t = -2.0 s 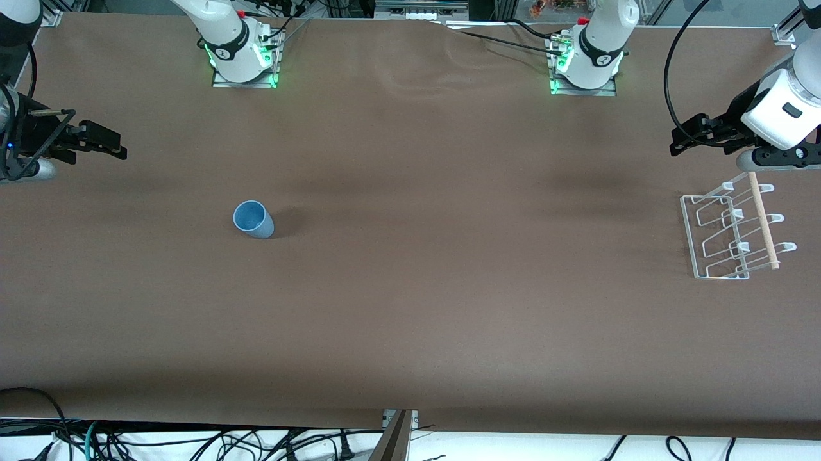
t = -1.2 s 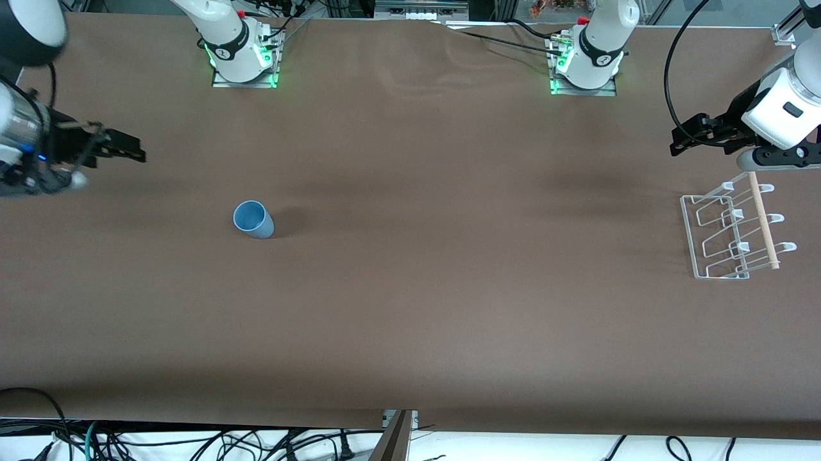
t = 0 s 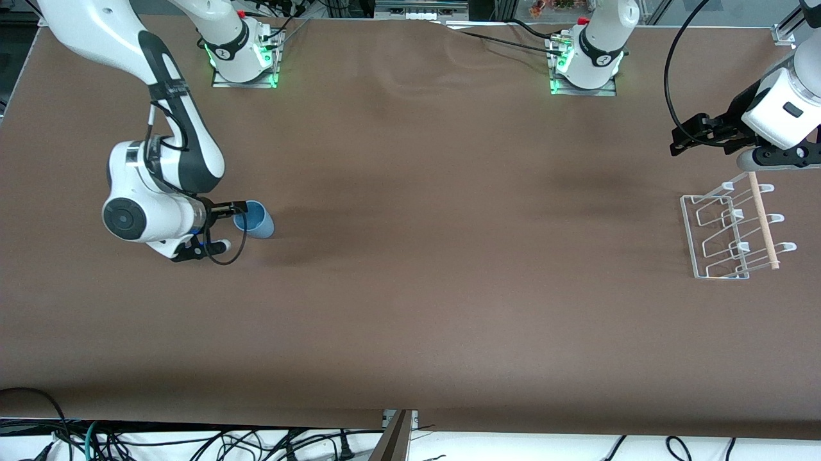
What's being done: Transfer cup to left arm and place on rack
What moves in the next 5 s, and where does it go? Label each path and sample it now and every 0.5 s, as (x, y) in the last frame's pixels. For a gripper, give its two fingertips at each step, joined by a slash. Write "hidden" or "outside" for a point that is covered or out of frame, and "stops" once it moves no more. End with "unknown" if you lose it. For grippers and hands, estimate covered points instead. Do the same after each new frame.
blue cup: (254, 219) (254, 218) (254, 215) (274, 217) (363, 213) (459, 194) (504, 171) (523, 162) stops
robot's left gripper: (674, 150)/(724, 149) (674, 150)/(724, 149) (674, 150)/(724, 149) (674, 150)/(724, 149) (672, 153)/(722, 153) (639, 144)/(680, 170) (597, 132)/(616, 176) (574, 128)/(574, 181) (555, 146)/(556, 198) (529, 145)/(529, 196) (524, 154)/(523, 190)
robot's right gripper: (207, 215)/(241, 209) (224, 219)/(243, 216) (237, 218)/(239, 218) (259, 216)/(260, 216) (355, 203)/(357, 204) (454, 184)/(456, 185) (504, 152)/(506, 154) (511, 151)/(512, 152) stops

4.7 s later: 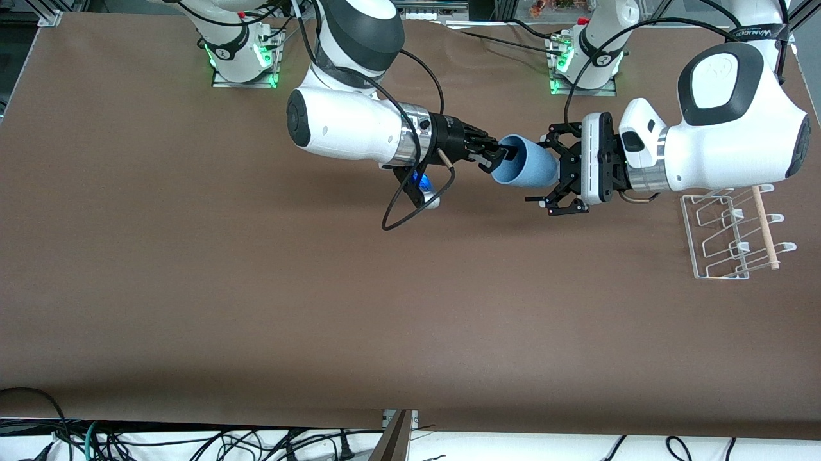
blue cup: (526, 163) (524, 165) (525, 165) (546, 166) (570, 170) (588, 177) hidden hidden hidden hidden hidden
robot's left gripper: (527, 147)/(527, 196) (523, 155)/(522, 190) (522, 156)/(521, 190) (535, 149)/(533, 183) (580, 152)/(581, 184) (603, 170)/(610, 197) (632, 161)/(650, 185) (726, 156)/(756, 173) (768, 168)/(801, 183) (763, 174)/(793, 189) (763, 178)/(793, 193)
robot's right gripper: (514, 151)/(515, 152) (513, 154)/(515, 155) (508, 149)/(519, 160) (429, 159)/(452, 191) (269, 193)/(283, 228) (189, 193)/(206, 220) (155, 144)/(194, 157) (131, 150)/(178, 157) (127, 153)/(174, 158) stops

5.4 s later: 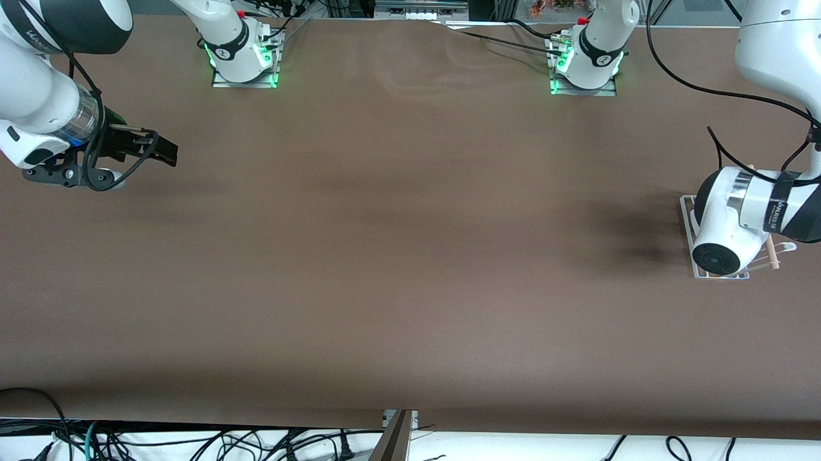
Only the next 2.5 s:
robot's left gripper: (758, 179)/(787, 194) (753, 178)/(787, 197) (751, 179)/(794, 201) (740, 181)/(789, 194) (715, 184)/(763, 196) (691, 192)/(741, 203)

